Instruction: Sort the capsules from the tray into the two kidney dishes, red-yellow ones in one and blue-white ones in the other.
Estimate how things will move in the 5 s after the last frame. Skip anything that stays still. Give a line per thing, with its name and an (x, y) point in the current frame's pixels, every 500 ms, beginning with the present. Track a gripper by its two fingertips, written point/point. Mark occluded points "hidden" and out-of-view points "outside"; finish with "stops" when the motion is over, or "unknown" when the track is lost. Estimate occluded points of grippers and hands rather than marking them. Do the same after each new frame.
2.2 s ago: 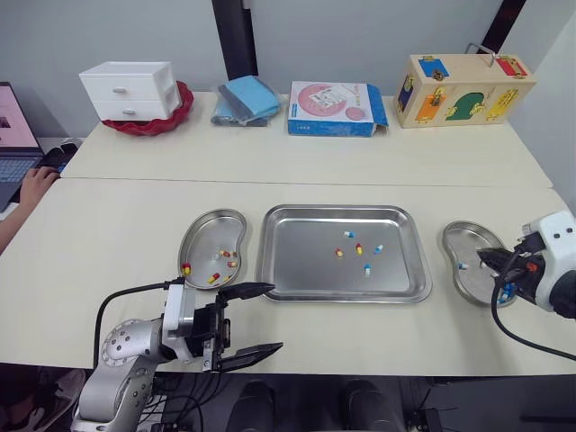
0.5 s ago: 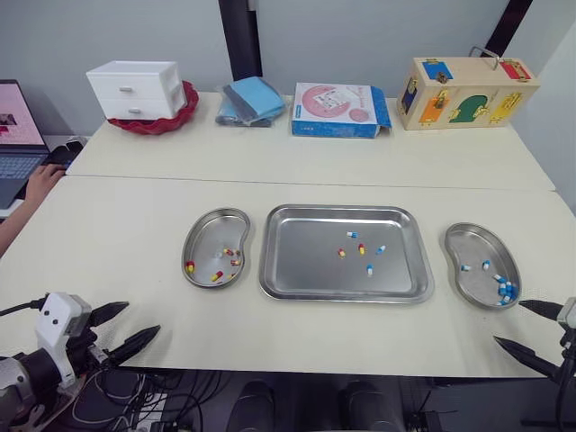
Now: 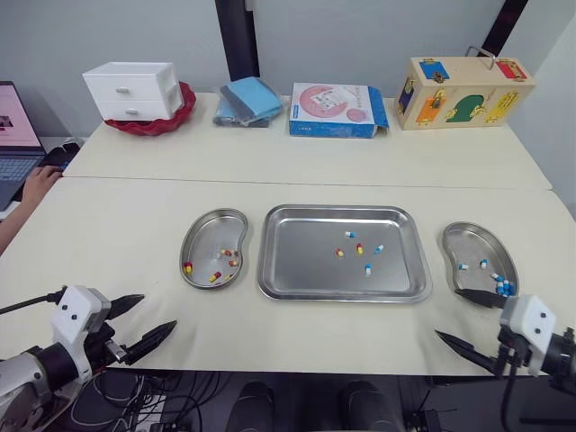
red-yellow capsule: (340, 253) (340, 253) (340, 253) (340, 253) (340, 253) (323, 246) (244, 230) (206, 238) (203, 238) stops
left gripper: (145, 295)/(177, 320) (220, 260)/(248, 291) (296, 240)/(320, 267) (331, 238)/(350, 257) (342, 247)/(347, 253) (323, 240)/(329, 246) (243, 226)/(249, 230) (202, 238)/(214, 242) (170, 261)/(191, 269) (137, 283)/(168, 296) (124, 302)/(158, 320)
right gripper: (454, 290)/(435, 329) (434, 279)/(412, 316) (430, 279)/(405, 312) (426, 281)/(399, 315) (425, 284)/(399, 317) (415, 281)/(390, 317) (372, 274)/(356, 320) (359, 272)/(347, 320) (423, 278)/(406, 320) (486, 285)/(465, 320) (534, 298)/(507, 329)

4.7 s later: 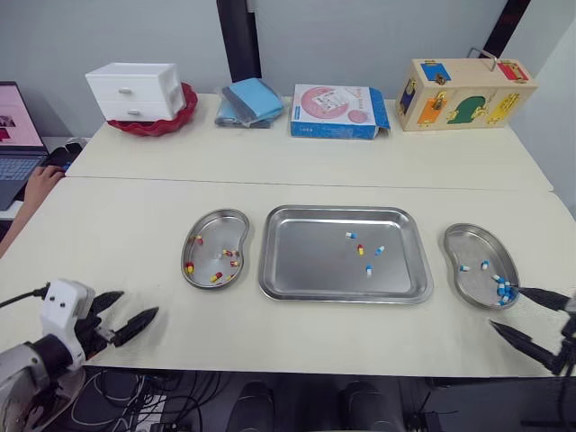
blue-white capsule: (369, 269) (369, 269) (369, 269) (369, 269) (369, 269) hidden hidden (389, 265) (469, 264) (480, 283) (480, 283)
left gripper: (124, 293)/(159, 307) (125, 304)/(158, 324) (211, 297)/(228, 340) (251, 290)/(264, 341) (266, 290)/(279, 343) (270, 289)/(284, 343) (273, 290)/(287, 344) (277, 292)/(289, 349) (292, 290)/(298, 353) (269, 275)/(283, 329) (182, 267)/(212, 294)
right gripper: (511, 287)/(489, 320) (533, 294)/(506, 325) (529, 310)/(504, 344) (471, 291)/(445, 326) (404, 266)/(381, 291) (373, 260)/(357, 274) (370, 262)/(361, 272) (388, 262)/(386, 267) (468, 258)/(468, 263) (483, 260)/(472, 271) (492, 262)/(460, 290)

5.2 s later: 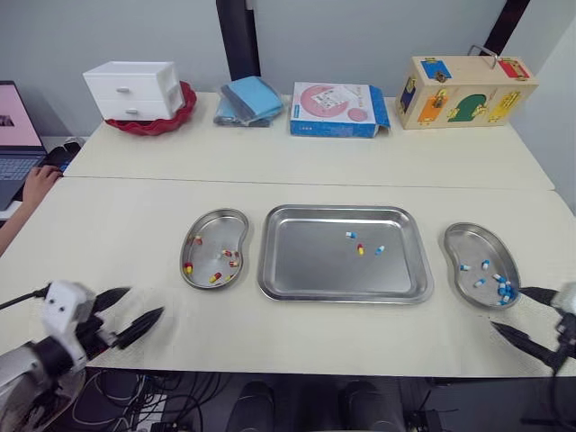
red-yellow capsule: (360, 249) (360, 249) (360, 249) (360, 249) (360, 249) (360, 249) (360, 249) (360, 249) (358, 247) (354, 241) (349, 235)
left gripper: (131, 288)/(164, 308) (126, 304)/(159, 324) (137, 306)/(168, 328) (160, 294)/(191, 320) (273, 257)/(294, 296) (335, 236)/(354, 263) (350, 235)/(364, 262) (358, 239)/(366, 261) (360, 239)/(367, 257) (355, 235)/(359, 248) (349, 231)/(351, 239)
right gripper: (517, 289)/(491, 321) (528, 295)/(504, 328) (490, 291)/(464, 325) (434, 286)/(409, 319) (423, 293)/(400, 327) (419, 291)/(392, 323) (414, 288)/(386, 320) (411, 287)/(383, 318) (410, 287)/(381, 319) stops

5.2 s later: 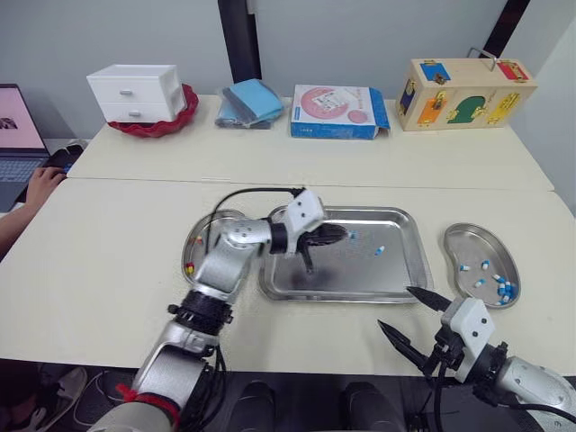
red-yellow capsule: (347, 233) (279, 249) (212, 265) (194, 272) stops
left gripper: (347, 229)/(347, 235) (273, 231)/(286, 241) (200, 233)/(224, 247) (166, 236)/(195, 253) (135, 261)/(166, 281) (137, 290)/(169, 312) (188, 287)/(215, 319) (231, 286)/(254, 327) (252, 287)/(273, 331) (262, 285)/(285, 330) (265, 281)/(288, 324)
right gripper: (406, 287)/(377, 320) (378, 281)/(355, 321) (349, 276)/(333, 322) (366, 273)/(348, 317) (444, 277)/(421, 314) (525, 299)/(499, 330) (539, 311)/(514, 343) (513, 297)/(491, 334) (452, 265)/(438, 305) (371, 225)/(361, 251) (349, 225)/(342, 244)

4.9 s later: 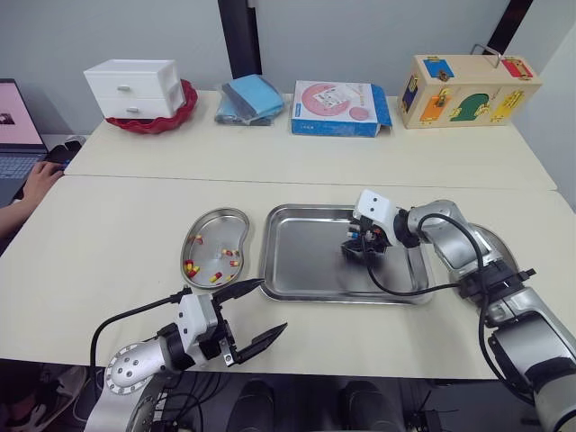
blue-white capsule: (351, 235) (351, 235) (412, 248) (472, 260) (480, 270) (471, 281) (469, 283) (469, 283) hidden hidden hidden
left gripper: (265, 280)/(288, 323) (265, 283)/(287, 328) (278, 286)/(292, 338) (291, 288)/(297, 347) (249, 291)/(261, 341) (173, 294)/(199, 326) (187, 291)/(211, 324) (222, 286)/(243, 326) (244, 282)/(264, 322) (265, 278)/(285, 319) (274, 277)/(295, 318)
right gripper: (349, 223)/(341, 245) (349, 233)/(346, 239) (410, 245)/(408, 250) (471, 258)/(471, 261) (503, 271)/(494, 285) (531, 290)/(509, 321) (538, 309)/(515, 344) (540, 328)/(519, 363) (479, 293)/(458, 321) (418, 258)/(397, 279) (388, 245)/(369, 260)

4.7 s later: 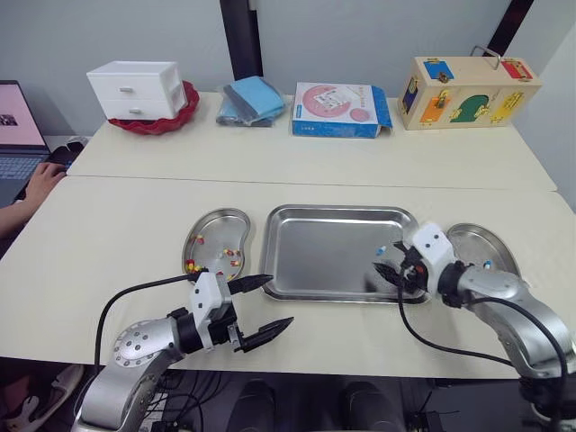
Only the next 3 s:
blue-white capsule: (380, 249) (380, 249) (379, 252) (378, 256) (466, 261) hidden (500, 279)
left gripper: (274, 276)/(293, 318) (275, 277)/(296, 318) (278, 279)/(298, 321) (282, 281)/(300, 325) (303, 291)/(310, 350) (308, 288)/(314, 350) (233, 266)/(252, 308)
right gripper: (393, 244)/(373, 263) (385, 246)/(367, 258) (381, 249)/(369, 258) (378, 253)/(374, 258) (465, 257)/(464, 262) (480, 260)/(478, 264) (514, 264)/(489, 287)

